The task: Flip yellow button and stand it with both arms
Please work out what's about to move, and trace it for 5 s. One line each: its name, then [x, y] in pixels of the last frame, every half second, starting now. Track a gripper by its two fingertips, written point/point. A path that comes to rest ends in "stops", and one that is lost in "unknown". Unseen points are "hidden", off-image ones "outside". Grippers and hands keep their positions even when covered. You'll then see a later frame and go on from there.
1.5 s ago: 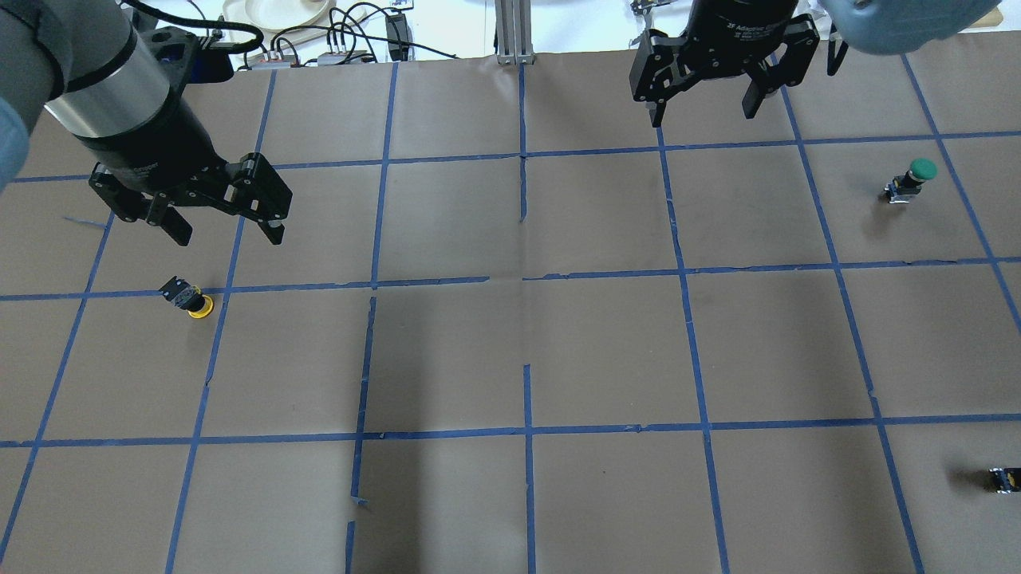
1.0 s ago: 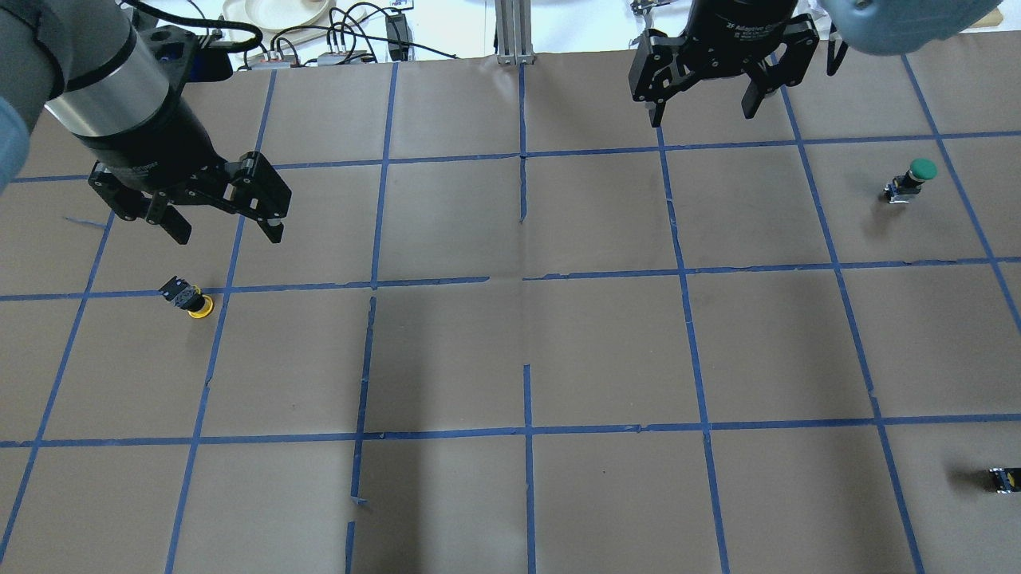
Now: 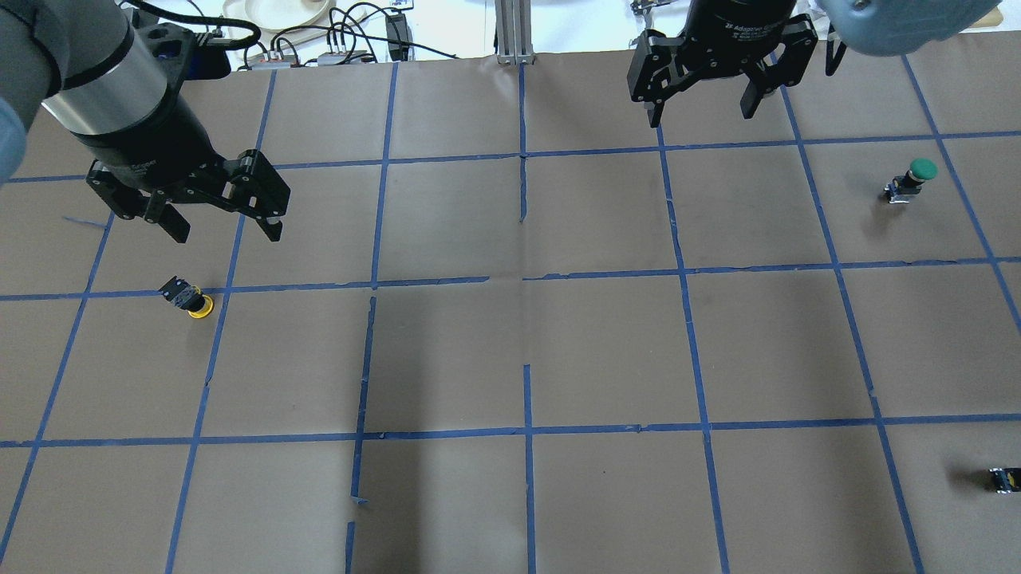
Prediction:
yellow push button: [187, 298] [187, 298] [187, 298] [187, 298] [187, 298] [187, 298] [187, 298] [188, 297] [190, 296] [199, 290] [256, 245]
robot's left gripper: [190, 235]/[274, 235] [185, 235]/[269, 234] [121, 233]/[203, 225] [73, 232]/[143, 232] [101, 242]/[153, 253] [136, 271]/[182, 287] [151, 284]/[194, 302] [156, 283]/[194, 301] [162, 283]/[195, 300] [177, 282]/[192, 289] [190, 262]/[208, 260]

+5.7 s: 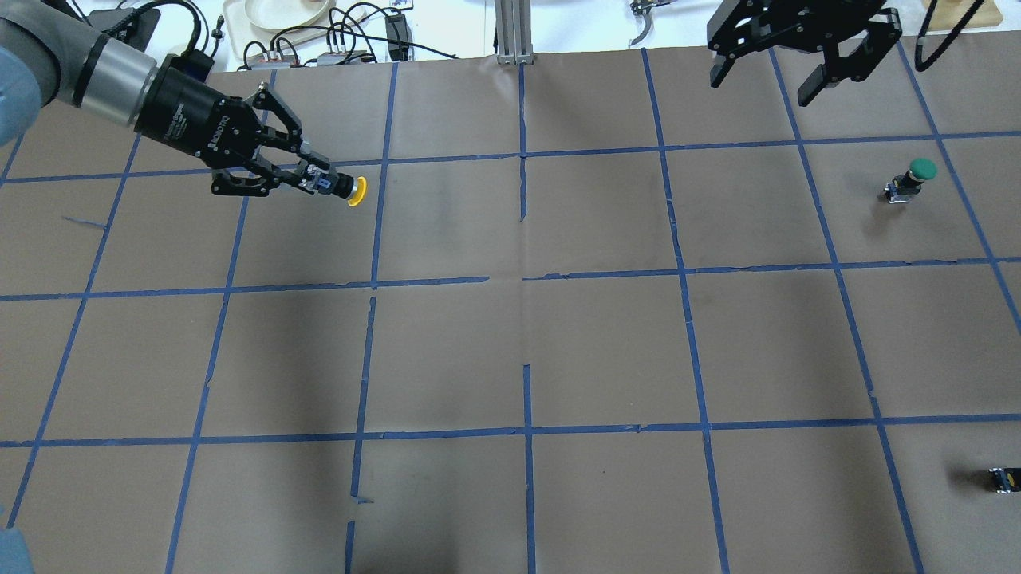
yellow push button: [335, 185] [424, 137] [480, 84] [506, 55] [525, 34] [528, 29] [528, 26] [528, 24] [529, 19] [547, 23] [606, 92]
robot's left gripper: [313, 190]/[326, 169] [416, 143]/[423, 115] [471, 96]/[472, 63] [501, 70]/[498, 36] [515, 54]/[510, 18] [516, 52]/[511, 17] [516, 50]/[510, 15] [516, 49]/[510, 13] [512, 46]/outside [471, 88]/outside [386, 156]/[411, 84]
robot's right gripper: [717, 81]/[799, 99] [766, 63]/[827, 118] [715, 23]/[744, 113] [620, 0]/[633, 101] [567, 8]/[582, 108] outside/[566, 89] outside/[562, 80] [544, 1]/[548, 47] outside/[548, 45] outside/[573, 40] [632, 83]/[650, 113]

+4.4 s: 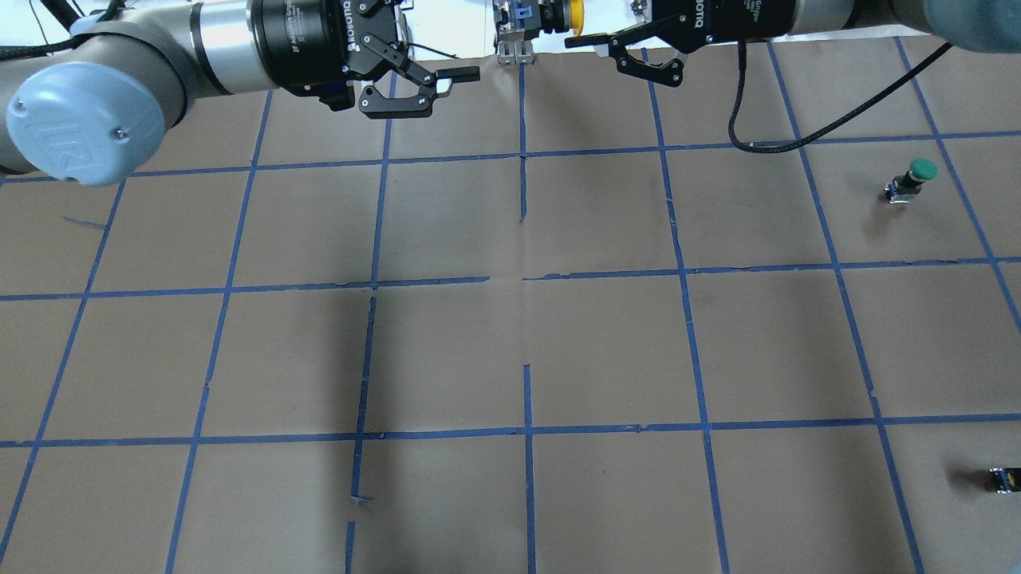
yellow push button: [539, 14] [599, 83] [658, 152] [769, 211] [919, 256] [970, 274] [975, 304] [968, 317] [959, 318] stops
robot's left gripper: [481, 74]/outside [398, 151]/[418, 75] [299, 185]/[353, 144] [262, 201]/[336, 194] [181, 216]/[266, 210] [173, 226]/[257, 223] [215, 224]/[294, 231] [236, 218]/[313, 229] [227, 207]/[305, 216] stops
robot's right gripper: outside/[565, 39] [625, 71]/[640, 104] [691, 165]/[715, 176] [802, 219]/[822, 212] [936, 254]/[945, 235] [999, 290]/[994, 264] [1007, 318]/[996, 291] [990, 324]/[980, 297] [984, 327]/[974, 298] [1018, 318]/[997, 257] outside

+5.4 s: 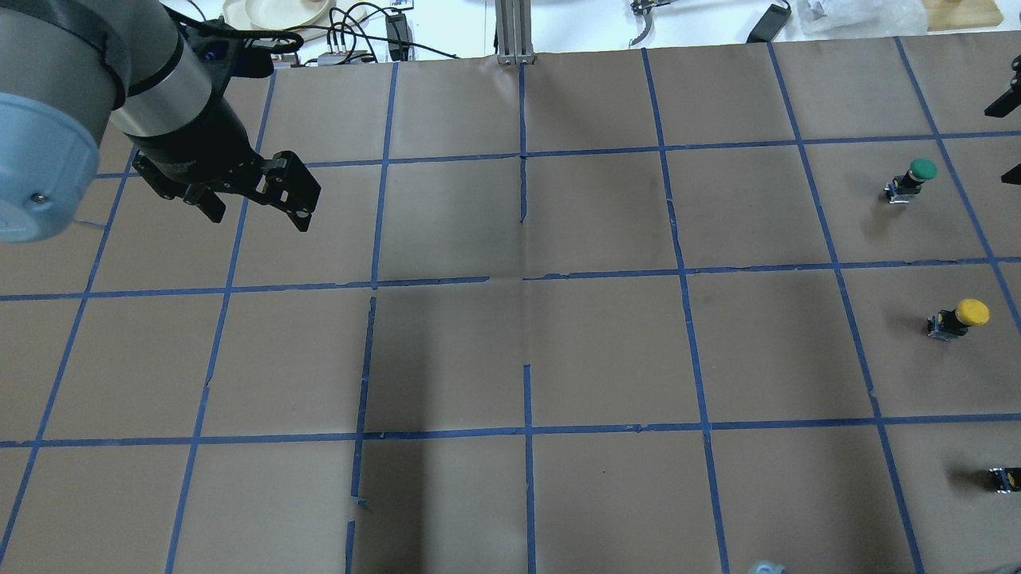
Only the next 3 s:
robot's right gripper: [1014, 178]/[999, 115] [895, 147]/[915, 91] [735, 133]/[794, 93] [684, 133]/[766, 111] [672, 135]/[758, 122] stops

